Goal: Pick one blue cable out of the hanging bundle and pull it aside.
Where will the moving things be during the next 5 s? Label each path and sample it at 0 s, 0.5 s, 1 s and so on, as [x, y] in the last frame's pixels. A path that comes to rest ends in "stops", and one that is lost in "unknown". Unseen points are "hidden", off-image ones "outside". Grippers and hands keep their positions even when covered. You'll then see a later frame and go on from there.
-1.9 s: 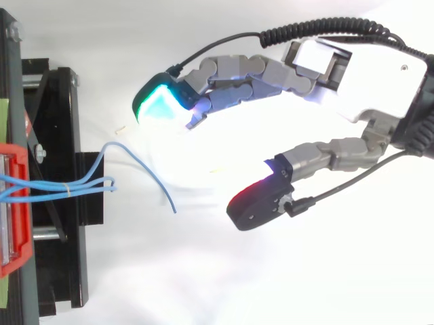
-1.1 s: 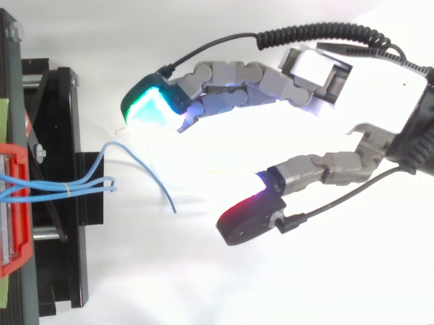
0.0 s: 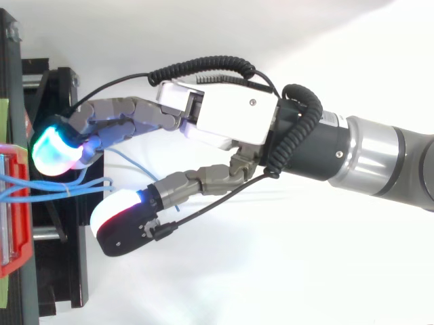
blue cable: [68, 188] [66, 193] [68, 197] [71, 206] [78, 208] [85, 209] [93, 201] [102, 193] [97, 180] [92, 168] [92, 155]
blue cable: [92, 162] [95, 188] [92, 203] [95, 222] [97, 220] [98, 218] [100, 209] [102, 200] [96, 189] [89, 178] [83, 170]
blue cable with yellow band: [64, 195] [64, 198] [66, 201] [69, 207] [73, 208] [76, 209] [80, 202] [85, 195] [83, 187] [80, 179] [76, 169]
robot's hand: [109, 190] [103, 220] [106, 230] [107, 241] [107, 246] [109, 241] [131, 220] [134, 219] [125, 216] [134, 202] [126, 187]

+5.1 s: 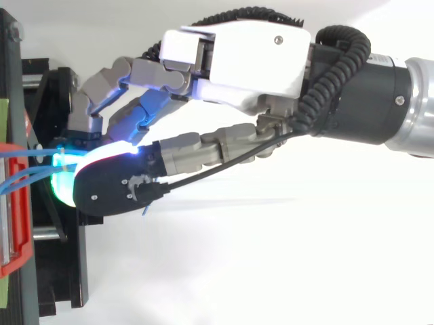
blue cable: [92, 153] [102, 133] [100, 123] [98, 113] [98, 102] [99, 108] [101, 121] [105, 124] [108, 123] [106, 124] [102, 127]
blue cable: [81, 168] [85, 147] [85, 153] [85, 159] [82, 158] [79, 161] [82, 146] [83, 142] stops
blue cable with yellow band: [75, 167] [81, 152] [81, 155] [81, 158] [73, 164] [57, 180] [60, 182] [63, 179] stops
robot's hand: [126, 185] [135, 168] [135, 152] [137, 147] [137, 131] [144, 136] [171, 141] [173, 142] [170, 142] [165, 142] [152, 139]

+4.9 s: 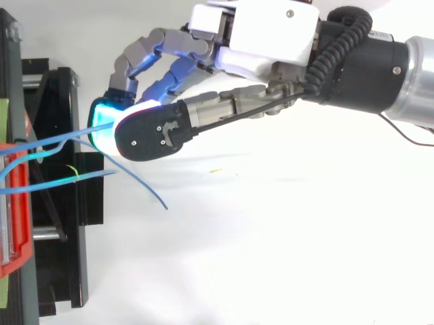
blue cable: [102, 127] [102, 125] [102, 128] [114, 131] [113, 133] [112, 132] [110, 140] [112, 141] [115, 139] [117, 143] [119, 150]
robot's hand: [153, 141] [152, 138] [150, 139] [171, 146] [174, 150] [172, 147] [171, 152] [175, 154] [185, 154] [186, 155] [187, 165]

